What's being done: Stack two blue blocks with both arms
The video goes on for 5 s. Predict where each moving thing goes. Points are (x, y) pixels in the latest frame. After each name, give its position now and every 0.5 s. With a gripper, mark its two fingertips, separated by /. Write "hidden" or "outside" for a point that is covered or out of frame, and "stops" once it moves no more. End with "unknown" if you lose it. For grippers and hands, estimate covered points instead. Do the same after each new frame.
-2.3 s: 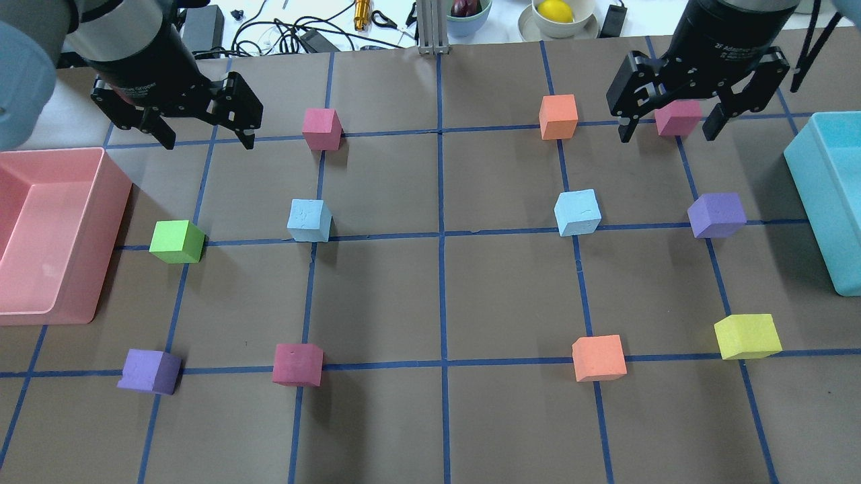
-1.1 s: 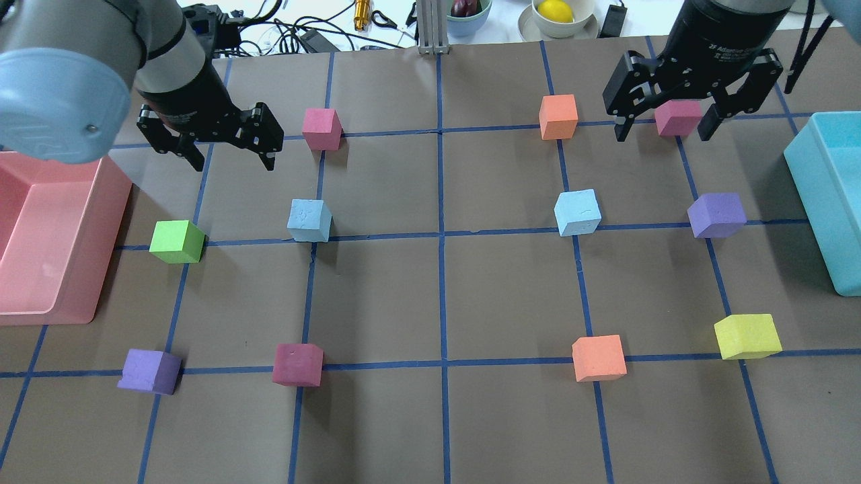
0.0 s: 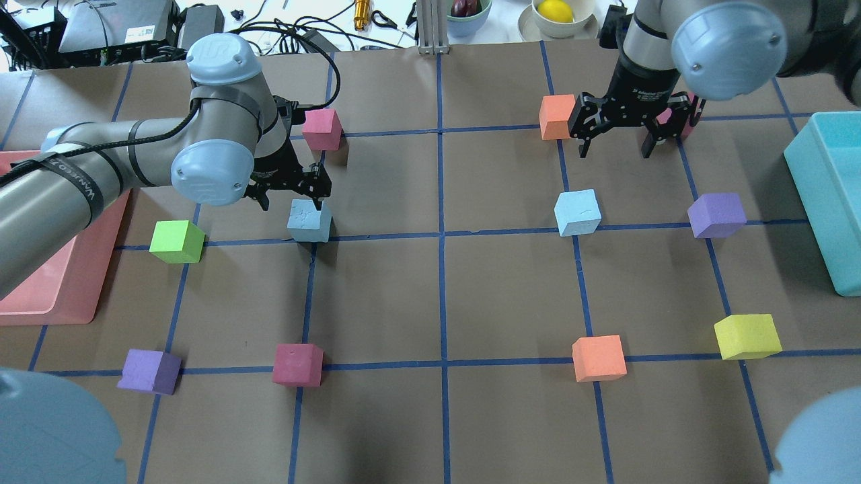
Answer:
light blue block: (309, 221) (309, 221) (309, 221) (309, 221) (309, 221) (309, 221) (310, 221) (311, 220) (310, 211) (312, 196) (327, 174)
light blue block: (577, 212) (577, 212) (577, 212) (577, 213) (580, 207) (571, 177) (492, 151) (452, 163) (442, 173) stops
robot's left gripper: (270, 207)/(318, 207) (278, 215)/(325, 215) (283, 220)/(330, 220) (285, 222)/(331, 222) (286, 222)/(331, 222) (288, 218)/(332, 219) (296, 217)/(326, 218) (300, 217)/(322, 217) (299, 212)/(321, 212) (298, 195)/(321, 195) (311, 171)/(335, 170)
robot's right gripper: (585, 152)/(642, 153) (572, 153)/(624, 154) (563, 177)/(611, 178) (558, 203)/(605, 204) (560, 213)/(601, 214) (558, 172)/(588, 174) (477, 149)/(506, 152) (432, 167)/(460, 170) (430, 176)/(458, 179) (424, 172)/(469, 175) (471, 130)/(520, 136)

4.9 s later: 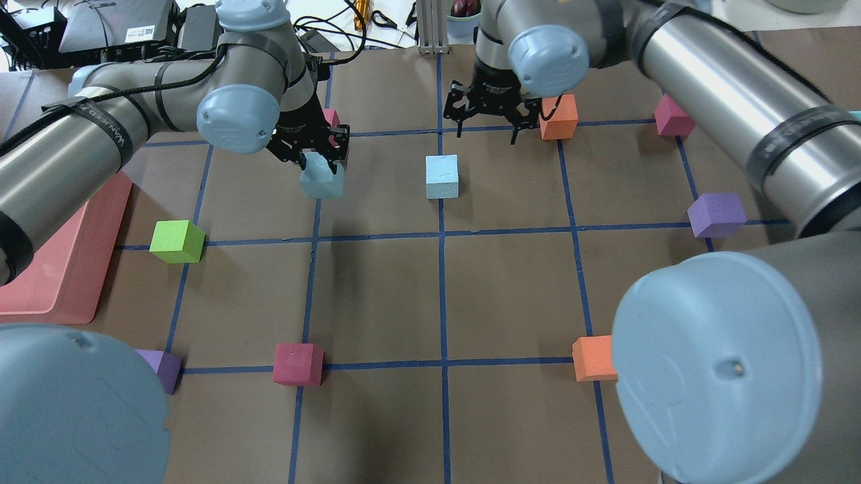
light blue block: (321, 176) (372, 156) (412, 145) (428, 152) (439, 158) stops
robot's left gripper: (308, 174)/(332, 174) (349, 149)/(373, 144) (404, 142)/(428, 136) (426, 156)/(450, 151) (426, 155)/(449, 151) (427, 157)/(450, 153) (415, 159)/(456, 152) (399, 136)/(448, 125) (298, 117)/(358, 117) (242, 139)/(310, 144) (236, 130)/(305, 134)
robot's right gripper: (461, 134)/(510, 141) (551, 99)/(610, 107) (604, 93)/(673, 99) (612, 126)/(686, 131) (610, 150)/(685, 154) (598, 158)/(672, 160) (597, 159)/(671, 161) (597, 159)/(671, 162) (598, 158)/(672, 161) (601, 154)/(676, 156) (602, 152)/(677, 154)

